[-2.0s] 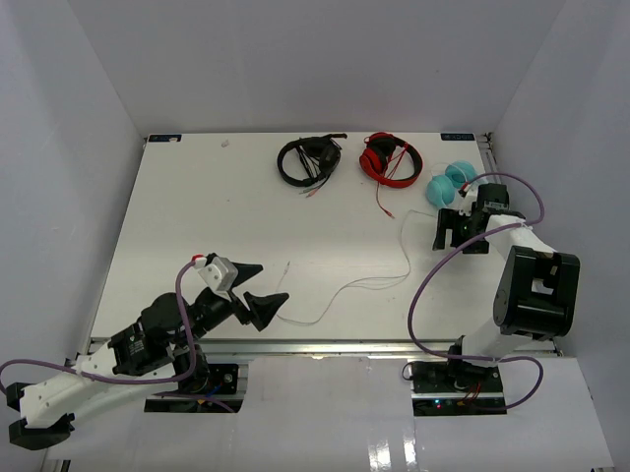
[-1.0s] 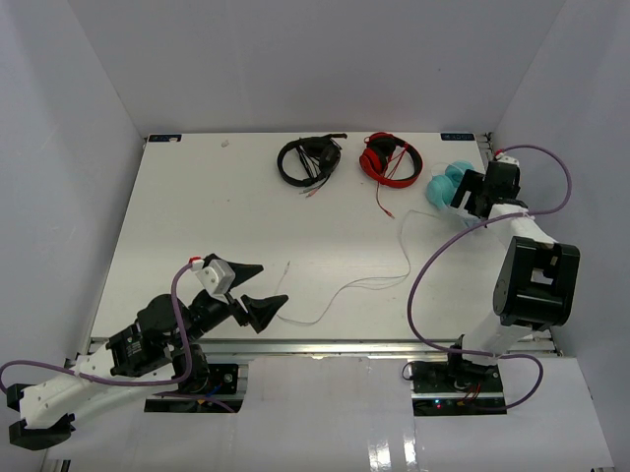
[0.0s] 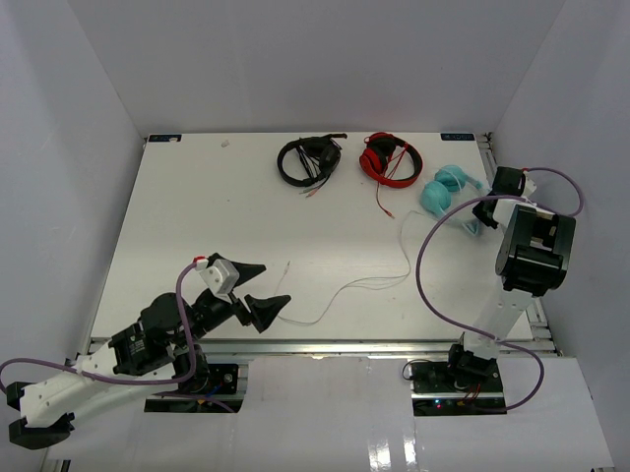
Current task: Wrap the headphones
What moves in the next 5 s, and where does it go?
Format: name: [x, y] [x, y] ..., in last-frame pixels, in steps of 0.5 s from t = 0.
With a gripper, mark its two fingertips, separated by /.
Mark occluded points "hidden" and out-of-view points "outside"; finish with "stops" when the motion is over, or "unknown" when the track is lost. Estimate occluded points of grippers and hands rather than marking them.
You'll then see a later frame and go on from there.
teal cat-ear headphones with white cable: [453, 198] [396, 228] [351, 232] [362, 146] [364, 155] [362, 159] [365, 159] [366, 159] [366, 160] [369, 163] [377, 234]
robot's left gripper: [267, 266]/[290, 295] [251, 260]/[278, 283] [255, 267]/[279, 291] [307, 258]/[332, 283] [348, 238]/[370, 265] [360, 260]/[377, 285] [358, 273]/[374, 295] [369, 263]/[379, 288] [398, 278]/[403, 300] [397, 292]/[397, 292] [335, 229]/[335, 229]
robot's right gripper: [480, 217]/[481, 218] [425, 227]/[427, 227] [361, 190]/[363, 188] [403, 129]/[407, 128] [403, 142]/[407, 142] [397, 150]/[400, 150] [399, 150]/[401, 149] [400, 151]/[402, 150] [399, 152]/[402, 151] [401, 153]/[404, 152] [395, 198]/[397, 195]

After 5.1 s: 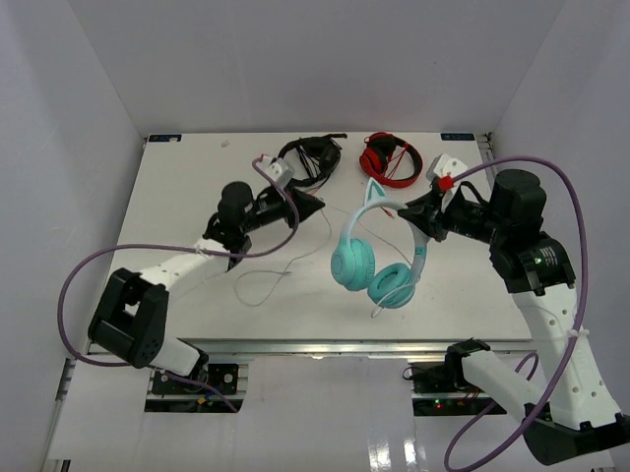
teal cat-ear headphones with white cable: [379, 251] [378, 247] [367, 207] [372, 175] [374, 181] [376, 186] [371, 201] [374, 261] [374, 234] [366, 201] [360, 191]
robot's left gripper: [325, 202]/[325, 202] [331, 214]/[331, 214] [368, 231]/[368, 231] [364, 251]/[380, 268] [317, 287]/[331, 316] [316, 276]/[332, 301] [326, 285]/[326, 285] [308, 214]/[308, 214] [361, 251]/[361, 251] [373, 253]/[384, 256] [365, 273]/[366, 274]
robot's right gripper: [397, 209]/[399, 206] [402, 220]/[405, 218] [397, 190]/[401, 189] [409, 172]/[412, 172] [408, 177]/[411, 177] [407, 182]/[410, 182] [401, 187]/[403, 187] [395, 229]/[397, 227] [398, 208]/[401, 207] [395, 186]/[398, 185] [394, 186]/[398, 186]

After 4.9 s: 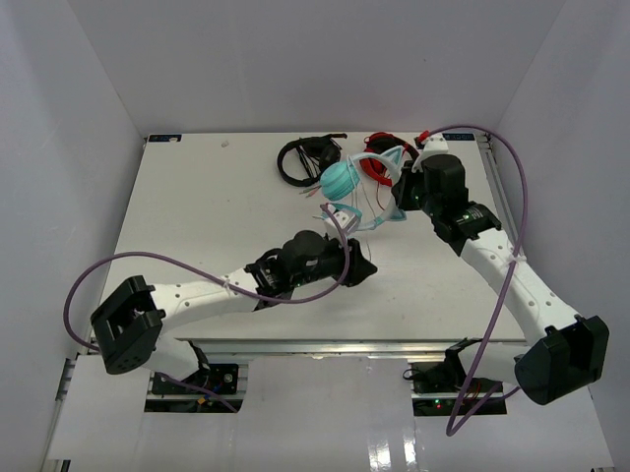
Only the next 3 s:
teal cat-ear headphones with white cable: [361, 190] [357, 193] [359, 250] [349, 266] [337, 256] [331, 251] [324, 253]
robot's left gripper: [368, 262]/[376, 267] [348, 270]/[349, 270] [330, 249]/[330, 249] [321, 270]/[321, 270] [303, 250]/[307, 256] [259, 220]/[282, 235] [233, 238]/[263, 256]
robot's right gripper: [393, 189]/[397, 188] [387, 190]/[389, 190] [379, 223]/[381, 220] [358, 240]/[360, 237] [349, 230]/[350, 228] [339, 238]/[348, 222] [352, 224]/[372, 202]

